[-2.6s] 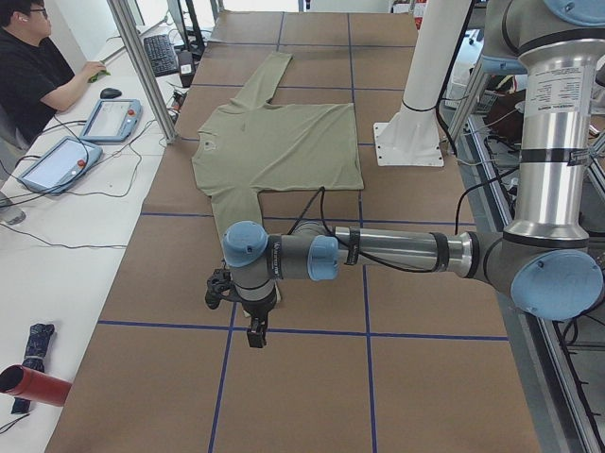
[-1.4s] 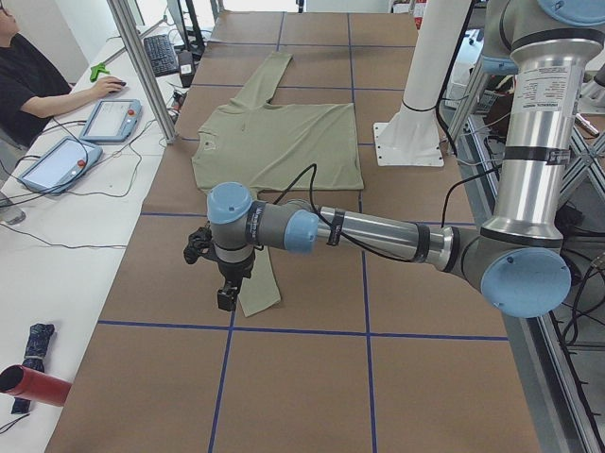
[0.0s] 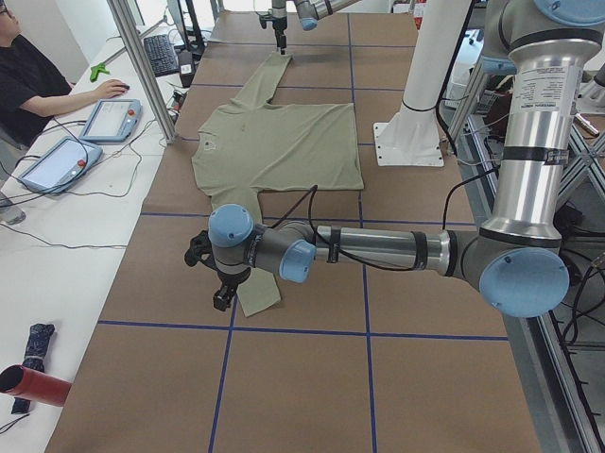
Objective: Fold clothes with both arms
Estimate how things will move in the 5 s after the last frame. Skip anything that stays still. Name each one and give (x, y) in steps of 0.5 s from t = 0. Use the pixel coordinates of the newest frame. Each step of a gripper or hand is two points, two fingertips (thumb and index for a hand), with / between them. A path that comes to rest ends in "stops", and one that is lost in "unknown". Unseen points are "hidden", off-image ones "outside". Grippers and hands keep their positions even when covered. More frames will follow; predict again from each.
hand on the right: outside outside outside outside outside outside outside (68, 76)/(75, 82) (103, 64)/(112, 66) (139, 52)/(150, 49) (153, 46)/(165, 41)
robot's right gripper: (284, 56)/(280, 49) (284, 56)/(280, 49) (284, 57)/(281, 49) (284, 57)/(281, 49) (282, 58)/(280, 50) (282, 58)/(280, 51) (282, 59)/(281, 54) (281, 57)/(281, 56) (278, 56)/(278, 55) (264, 52)/(264, 52) (246, 63)/(246, 63)

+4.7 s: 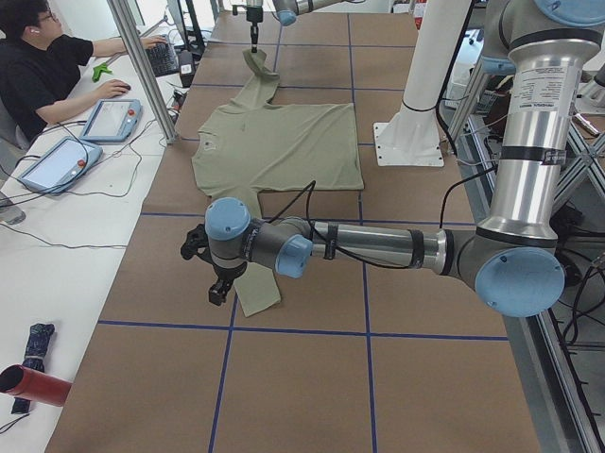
hand on the right: (154, 46)/(166, 42) (152, 46)/(164, 41) (150, 50)/(162, 47) (136, 49)/(147, 47) (106, 37)/(112, 30) (124, 42)/(132, 38) (141, 48)/(151, 45) (148, 51)/(158, 50) (149, 54)/(160, 53) stops
robot's left gripper: (222, 299)/(240, 271) (222, 299)/(240, 271) (222, 300)/(240, 272) (223, 301)/(240, 273) (223, 302)/(240, 273) (224, 305)/(241, 277) (224, 306)/(239, 276) (236, 305)/(242, 275) (252, 297)/(252, 268) (260, 306)/(260, 279) (263, 314)/(262, 288)
robot's right gripper: (255, 54)/(255, 54) (243, 72)/(243, 72) (238, 95)/(237, 95) (252, 132)/(252, 132) (254, 152)/(254, 152) (246, 156)/(243, 149) (251, 154)/(247, 143) (259, 126)/(257, 114) (258, 95)/(258, 83) (266, 73)/(264, 62) (269, 71)/(267, 60)

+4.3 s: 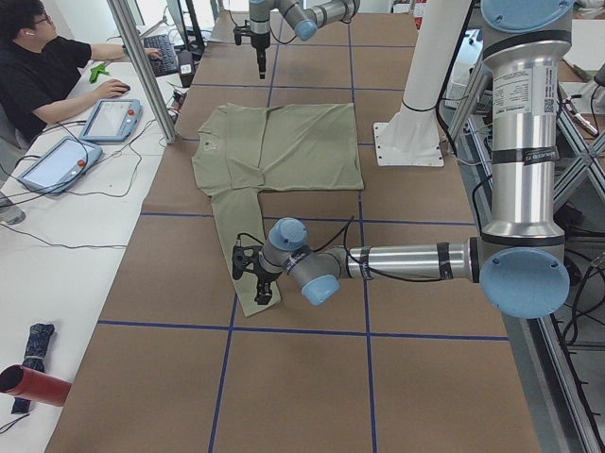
robot's left gripper: (257, 299)/(257, 272) (263, 313)/(262, 286) (263, 316)/(262, 290) (263, 318)/(262, 292) (262, 319)/(261, 293) (263, 319)/(261, 296) (262, 318)/(261, 300) (261, 306)/(261, 305) (259, 290)/(259, 289) (244, 238)/(244, 237) (224, 173)/(224, 172)
robot's right gripper: (263, 80)/(262, 68) (268, 71)/(266, 60) (270, 72)/(268, 61) (271, 73)/(268, 62) (271, 72)/(268, 61) (271, 72)/(268, 61) (271, 71)/(269, 60) (272, 71)/(269, 60) (272, 70)/(270, 59) (275, 62)/(273, 52) (276, 56)/(275, 46)

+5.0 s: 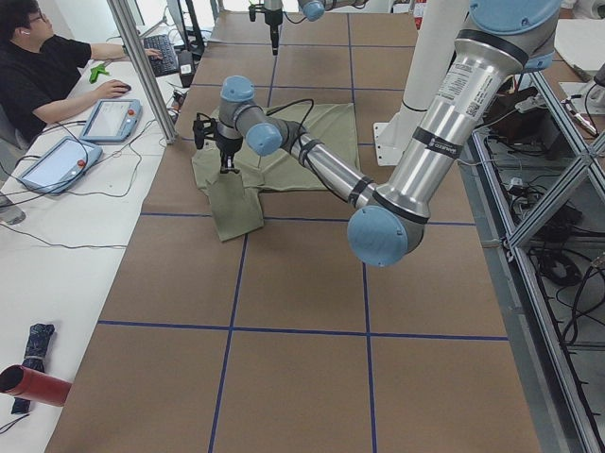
robot's left gripper: (224, 173)/(224, 172) (217, 120)/(217, 120) (240, 79)/(240, 78) (254, 90)/(253, 90) (266, 94)/(266, 93) (268, 96)/(266, 81) (268, 108)/(265, 90) (275, 129)/(275, 110) (286, 161)/(290, 143) (300, 181)/(305, 162) (305, 179)/(310, 160)
robot's right gripper: (276, 56)/(275, 46) (277, 50)/(277, 40) (279, 40)/(280, 32) (280, 40)/(280, 31) (279, 40)/(279, 32) (278, 40)/(278, 32) (279, 41)/(279, 33) (290, 57)/(290, 48) (312, 77)/(313, 68) (342, 96)/(342, 86) (349, 107)/(350, 96)

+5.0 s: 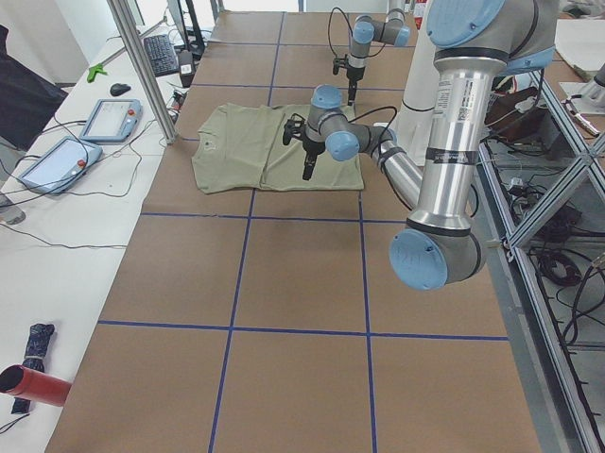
robot's left gripper: (305, 179)/(310, 160) (306, 176)/(311, 157) (307, 175)/(311, 155) (307, 175)/(312, 155) (307, 174)/(312, 155) (308, 173)/(313, 153) (308, 173)/(313, 153) (309, 171)/(314, 151) (310, 171)/(314, 151) (310, 171)/(314, 151) (319, 175)/(321, 155)

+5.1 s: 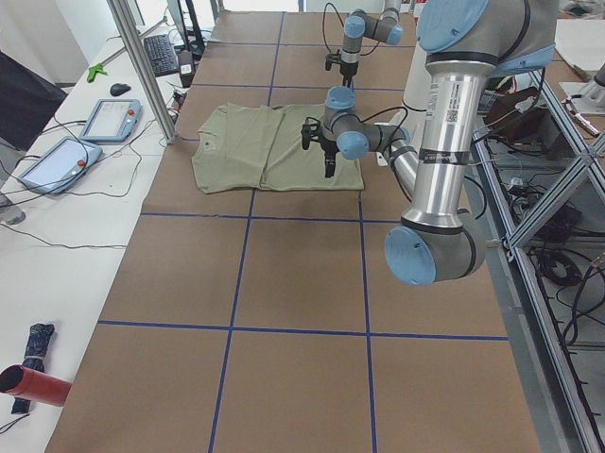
robot's left gripper: (328, 177)/(328, 158) (355, 181)/(351, 163) (357, 188)/(353, 172) (356, 191)/(352, 177) (355, 190)/(353, 181) (356, 190)/(354, 183) (356, 190)/(355, 184) (356, 186)/(356, 185) (357, 178)/(357, 177) (367, 163)/(367, 163) (391, 147)/(391, 147)
robot's right gripper: (344, 100)/(344, 100) (343, 99)/(343, 99) (343, 99)/(343, 99) (343, 99)/(343, 99) (343, 99)/(343, 99) (343, 98)/(343, 98) (343, 98)/(343, 98) (343, 98)/(343, 98) (343, 94)/(343, 94) (349, 86)/(349, 86) (366, 79)/(366, 79)

